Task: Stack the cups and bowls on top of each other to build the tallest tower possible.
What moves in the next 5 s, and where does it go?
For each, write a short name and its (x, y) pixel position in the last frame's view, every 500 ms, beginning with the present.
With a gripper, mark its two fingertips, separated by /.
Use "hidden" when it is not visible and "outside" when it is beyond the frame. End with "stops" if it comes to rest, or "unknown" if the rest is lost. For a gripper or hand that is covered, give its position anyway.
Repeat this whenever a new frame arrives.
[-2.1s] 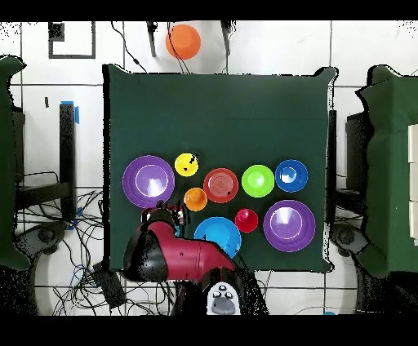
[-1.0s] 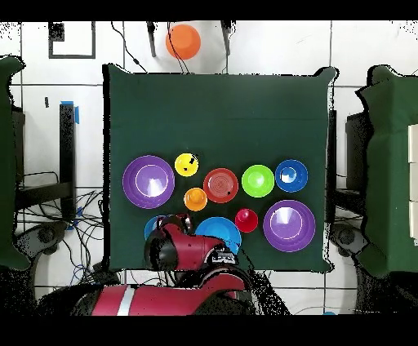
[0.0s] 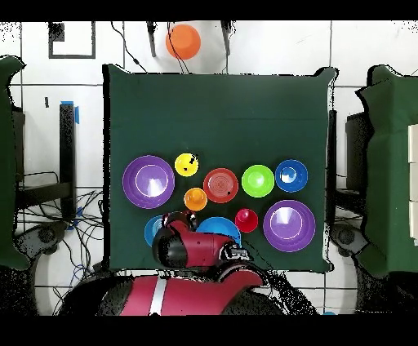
small orange cup: (195, 199) (193, 188) (190, 197) (193, 197) (192, 196) (192, 196) (192, 196) (192, 196) (189, 195) stops
gripper: (177, 210)/(189, 208) (173, 202)/(185, 200) (170, 194)/(183, 192) (175, 190)/(188, 189) (173, 188)/(186, 187) (173, 191)/(186, 190) (176, 191)/(189, 190) (181, 194)/(194, 193) (180, 191)/(192, 190) (169, 196)/(181, 193) (172, 195)/(184, 193)

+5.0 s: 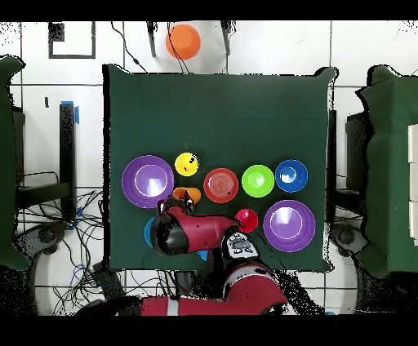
small orange cup: (187, 196) (193, 195) (198, 201) stops
gripper: (172, 195)/(184, 193) (182, 190)/(194, 189) (191, 184)/(204, 183) (192, 179)/(205, 179) (181, 185)/(193, 183) (169, 185)/(182, 183) (177, 188)/(189, 186) (183, 190)/(195, 188) (176, 190)/(190, 188) (172, 194)/(185, 191) (175, 198)/(187, 197)

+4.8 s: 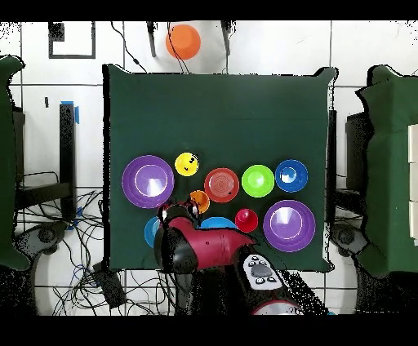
gripper: (173, 197)/(186, 196) (179, 202)/(191, 201) (181, 206)/(193, 205) (179, 208)/(191, 206) (175, 208)/(187, 206) (172, 207)/(184, 205) (173, 205)/(185, 202) (174, 199)/(186, 197) (182, 194)/(182, 194) stops

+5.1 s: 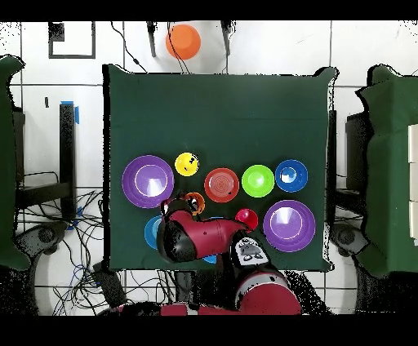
gripper: (181, 190)/(181, 190) (177, 190)/(189, 187) (175, 190)/(187, 187) (176, 190)/(188, 188) (178, 190)/(190, 188) (177, 197)/(189, 195) (177, 207)/(190, 204) (177, 204)/(190, 202) (177, 204)/(190, 202) (177, 205)/(190, 202) (180, 210)/(192, 208)

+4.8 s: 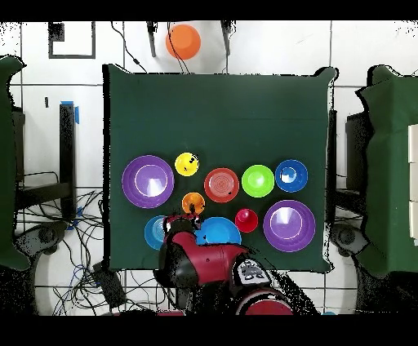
small orange cup: (193, 204) (193, 205) (193, 207) (192, 209) (193, 208) (196, 208) (199, 205) (201, 202) (200, 197) (199, 195) (199, 188)
gripper: (177, 206)/(190, 204) (180, 212)/(192, 210) (179, 215)/(191, 213) (177, 217)/(189, 215) (183, 212)/(184, 212) (187, 208)/(187, 208) (188, 205)/(188, 205) (191, 201)/(191, 201) (188, 194)/(188, 194) (187, 192)/(187, 192) (188, 187)/(188, 187)

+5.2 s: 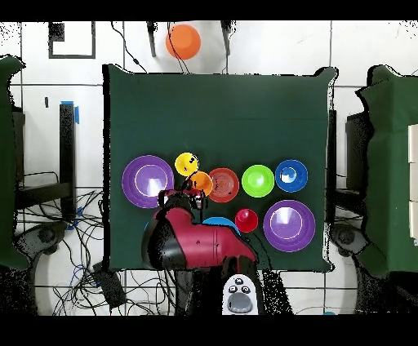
small orange cup: (199, 184) (200, 179) (200, 172) (201, 159) (201, 141) (201, 118) (206, 107) (227, 107) (235, 110) (224, 111) (212, 108)
gripper: (188, 181)/(188, 181) (188, 175)/(188, 175) (188, 169)/(188, 169) (189, 156)/(189, 156) (188, 135)/(188, 135) (188, 112)/(188, 112) (194, 104)/(194, 104) (216, 102)/(216, 102) (227, 104)/(227, 104) (207, 107)/(207, 107) (195, 104)/(195, 104)

